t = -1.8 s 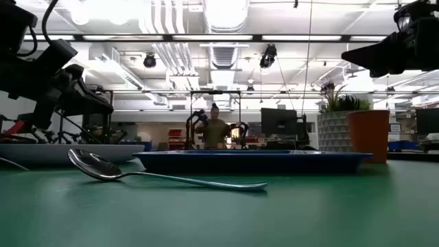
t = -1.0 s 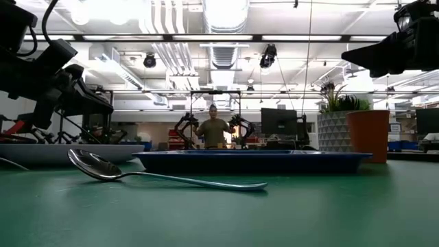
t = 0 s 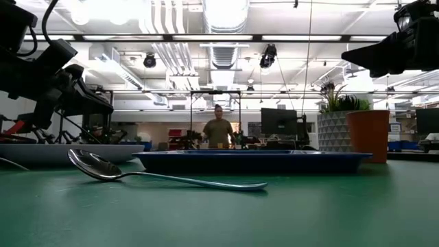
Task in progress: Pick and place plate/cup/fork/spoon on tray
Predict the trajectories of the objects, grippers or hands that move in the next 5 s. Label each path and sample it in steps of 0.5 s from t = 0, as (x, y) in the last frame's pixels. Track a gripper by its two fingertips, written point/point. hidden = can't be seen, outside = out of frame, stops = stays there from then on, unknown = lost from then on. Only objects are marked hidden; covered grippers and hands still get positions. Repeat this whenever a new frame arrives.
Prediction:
robot's left gripper: (110, 111)/(110, 111) (110, 111)/(110, 111) (111, 110)/(111, 110) (118, 89)/(118, 89) (126, 58)/(126, 58) (148, 77)/(148, 77) (97, 136)/(97, 136) (101, 130)/(101, 130) (97, 134)/(105, 134) (97, 143)/(103, 145) (97, 152)/(99, 154)
robot's right gripper: (344, 62)/(344, 62) (344, 62)/(344, 62) (344, 51)/(344, 51) (345, 29)/(345, 29) outside outside outside stops

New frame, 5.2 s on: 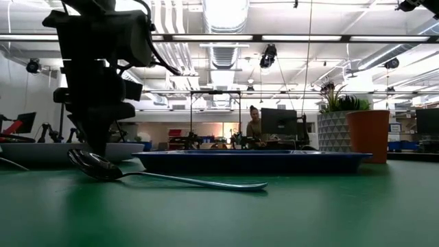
pale lavender plate: (71, 153) (100, 122) (173, 91) (213, 94) (226, 114) (233, 130) (224, 137) (225, 139) (225, 143) stops
robot's left gripper: (99, 152)/(99, 152) (119, 123)/(119, 123) (193, 73)/(193, 73) (246, 84)/(246, 84) (246, 108)/(246, 108) (239, 116)/(239, 116) (231, 129)/(231, 129) (236, 130)/(236, 130) (238, 136)/(238, 136) stops

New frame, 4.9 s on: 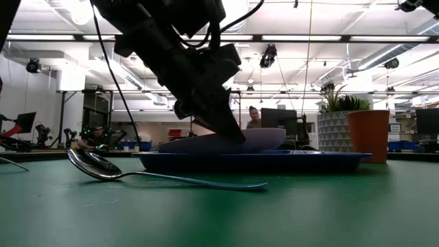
pale lavender plate: (223, 144) (228, 148) (231, 149) (232, 150) (232, 150) (234, 150) (237, 150) stops
robot's left gripper: (239, 137)/(239, 137) (250, 143)/(250, 143) (251, 143)/(253, 143) (255, 108)/(258, 106) (244, 127)/(244, 127) (266, 144)/(266, 144) (283, 123)/(283, 123) (279, 71)/(279, 71) (268, 54)/(268, 54) (206, 48)/(206, 48) (162, 31)/(162, 31)
robot's right gripper: outside outside outside outside outside outside outside outside outside (303, 34)/(303, 34) (286, 61)/(286, 61)

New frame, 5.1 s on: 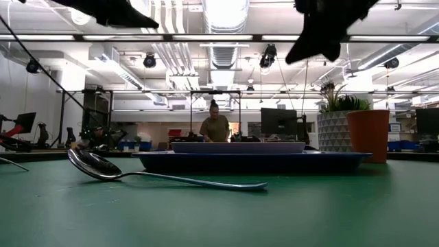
orange cup: (368, 136) (368, 136) (368, 136) (369, 136) (369, 136) (371, 136) (375, 136) (328, 123) (280, 110) (238, 123) (217, 132)
robot's left gripper: (158, 27)/(158, 27) (150, 13)/(150, 13) (152, 17)/(152, 17) (152, 16)/(152, 16) (152, 16)/(152, 16) (152, 17)/(152, 17) (154, 19)/(154, 19) (154, 20)/(154, 20) (151, 20)/(151, 20) (151, 26)/(151, 26) (151, 26)/(151, 26)
robot's right gripper: (286, 58)/(286, 58) (320, 64)/(320, 64) (344, 87)/(344, 87) (351, 108)/(356, 107) (348, 109)/(358, 108) (349, 118)/(358, 116) (359, 121)/(359, 121) (329, 98)/(329, 98) (272, 97)/(272, 97) (231, 111)/(231, 111) (217, 125)/(217, 125)

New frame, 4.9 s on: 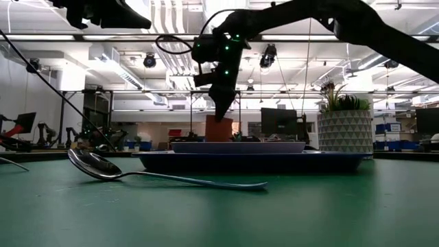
orange cup: (219, 131) (212, 134) (207, 135) (207, 135) (205, 135) (201, 135) stops
robot's left gripper: (151, 26)/(151, 26) (151, 26)/(151, 26) (151, 26)/(151, 26) (151, 26)/(151, 26) (154, 32)/(154, 32) (157, 37)/(157, 37) (156, 39)/(156, 39) (152, 47)/(152, 47) (148, 63)/(148, 63) (87, 98)/(87, 98) (69, 113)/(69, 113)
robot's right gripper: (218, 123)/(218, 123) (213, 126)/(213, 126) (211, 120)/(212, 118) (225, 109)/(225, 109) (220, 131)/(220, 131) (215, 129)/(215, 129) (218, 106)/(218, 106) (201, 70)/(201, 70) (222, 60)/(222, 60) (277, 89)/(277, 89) (257, 111)/(257, 111)

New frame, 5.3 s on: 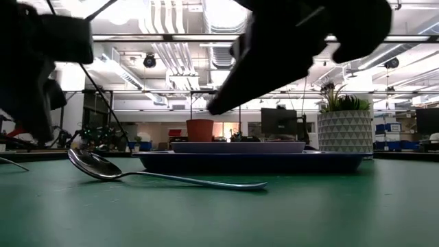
metal spoon: (159, 174) (159, 174) (159, 174) (160, 174) (159, 174) (155, 172) (193, 95) (227, 54) (243, 93) (257, 116) hidden
robot's left gripper: (51, 138)/(51, 138) (64, 144)/(64, 144) (62, 154)/(62, 154) (72, 144)/(72, 144) (49, 150)/(49, 150) (31, 148)/(31, 148) (48, 96)/(48, 96) (122, 51)/(122, 51) (137, 61)/(137, 61) (140, 59)/(140, 59) (140, 59)/(140, 59)
robot's right gripper: (216, 113)/(215, 113) (145, 158)/(156, 152) (145, 164)/(158, 157) (160, 181)/(172, 175) (150, 190)/(160, 185) (155, 189)/(155, 189) (195, 119)/(195, 119) (230, 39)/(230, 39) (248, 99)/(248, 99) (257, 124)/(257, 124) (251, 143)/(251, 143)

